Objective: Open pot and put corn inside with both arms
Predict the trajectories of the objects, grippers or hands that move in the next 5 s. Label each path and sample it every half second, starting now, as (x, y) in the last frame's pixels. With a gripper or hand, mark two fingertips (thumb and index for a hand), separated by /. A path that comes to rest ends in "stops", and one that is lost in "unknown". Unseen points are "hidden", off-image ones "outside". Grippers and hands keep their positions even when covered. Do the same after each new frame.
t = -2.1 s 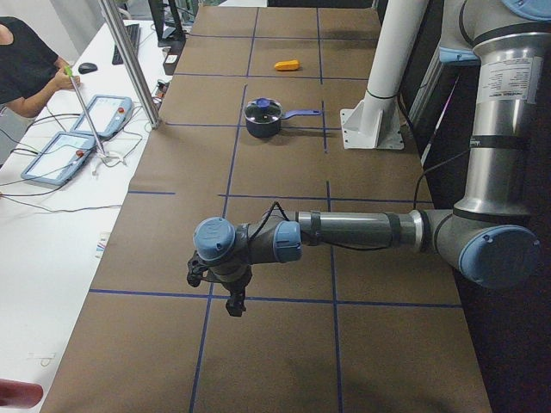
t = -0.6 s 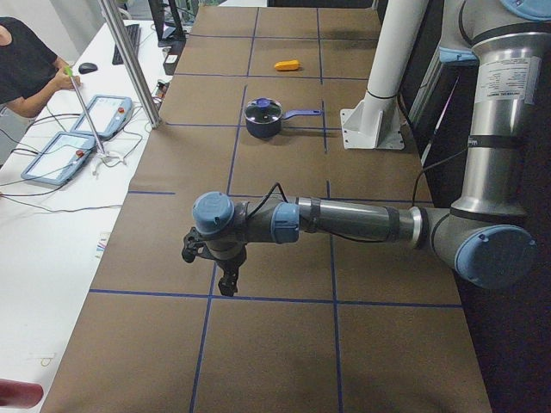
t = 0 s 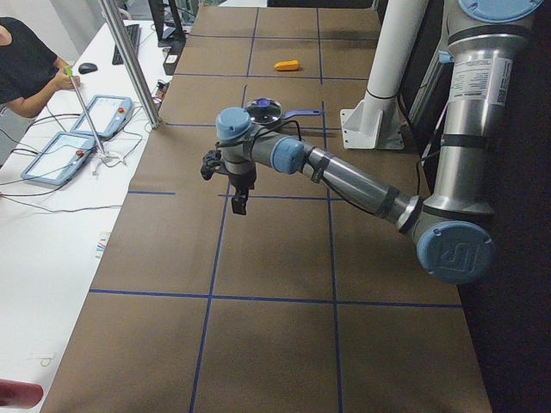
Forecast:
robot's left gripper: (243, 215)/(251, 191) (256, 158)/(260, 139) (273, 121)/(275, 105) (268, 106)/(270, 92) (262, 103)/(264, 89) (262, 107)/(265, 93) (263, 111)/(265, 97) stops

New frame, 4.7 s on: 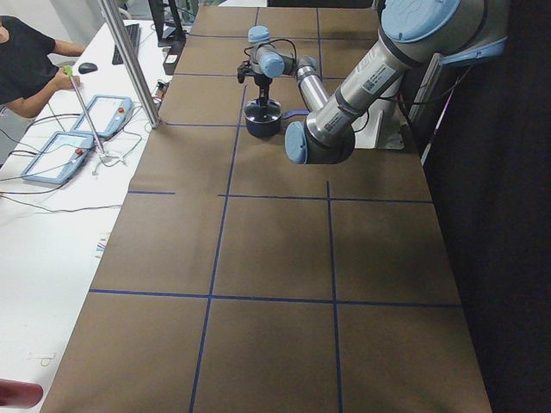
glass lid with blue knob: (263, 109) (262, 107) (259, 106) (256, 106) (258, 121) (259, 136) (260, 147) (261, 149) (263, 151) (263, 153) (266, 155)
hand on the right: outside outside outside (78, 44)/(84, 47) (72, 40)/(79, 44) (67, 38)/(74, 42) (66, 36)/(72, 41) (74, 43)/(79, 46) (81, 48)/(85, 51) outside outside
robot's left gripper: (265, 111)/(267, 101) (265, 108)/(266, 99) (263, 102)/(264, 92) (259, 107)/(260, 97) (259, 123)/(261, 112) (262, 137)/(264, 126) (264, 149)/(265, 139) (265, 152)/(266, 141) (265, 152)/(267, 141) (266, 155)/(268, 144) (269, 156)/(271, 145)
robot's right gripper: (274, 4)/outside (274, 4)/outside (270, 3)/outside (268, 7)/(269, 1) (264, 26)/(268, 21) (267, 48)/(271, 43) (271, 58)/(275, 51) (280, 65)/(283, 57) (285, 70)/(287, 61) (286, 69)/(287, 64) (286, 64)/(287, 60)

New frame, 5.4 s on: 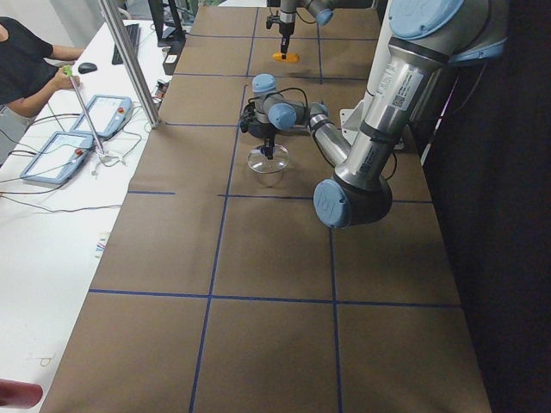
yellow corn cob: (286, 57) (282, 54) (278, 52) (275, 56) (275, 75) (273, 92) (268, 106) (264, 119) stops
robot's left gripper: (272, 161)/(273, 150) (270, 164)/(272, 153) (269, 163)/(272, 148) (264, 161)/(267, 146) (254, 161)/(257, 143) (244, 178)/(251, 160) (235, 205)/(246, 185) (229, 232)/(242, 210) (224, 257)/(236, 231) (241, 291)/(247, 260) (258, 307)/(262, 275)
robot's right gripper: (283, 59)/(284, 56) (278, 57)/(279, 53) (275, 55)/(276, 51) (274, 62)/(275, 58) (274, 82)/(276, 78) (267, 99)/(269, 95) (264, 103)/(266, 99) (261, 102)/(266, 93) (260, 74)/(264, 66) (260, 48)/(261, 41) (263, 28)/(261, 20)

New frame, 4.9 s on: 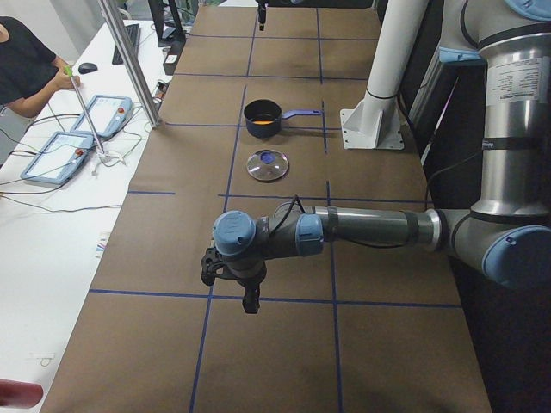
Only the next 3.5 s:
robot's right gripper: (262, 33)/(261, 25) (267, 18)/(264, 10) (277, 7)/outside (281, 2)/outside stops

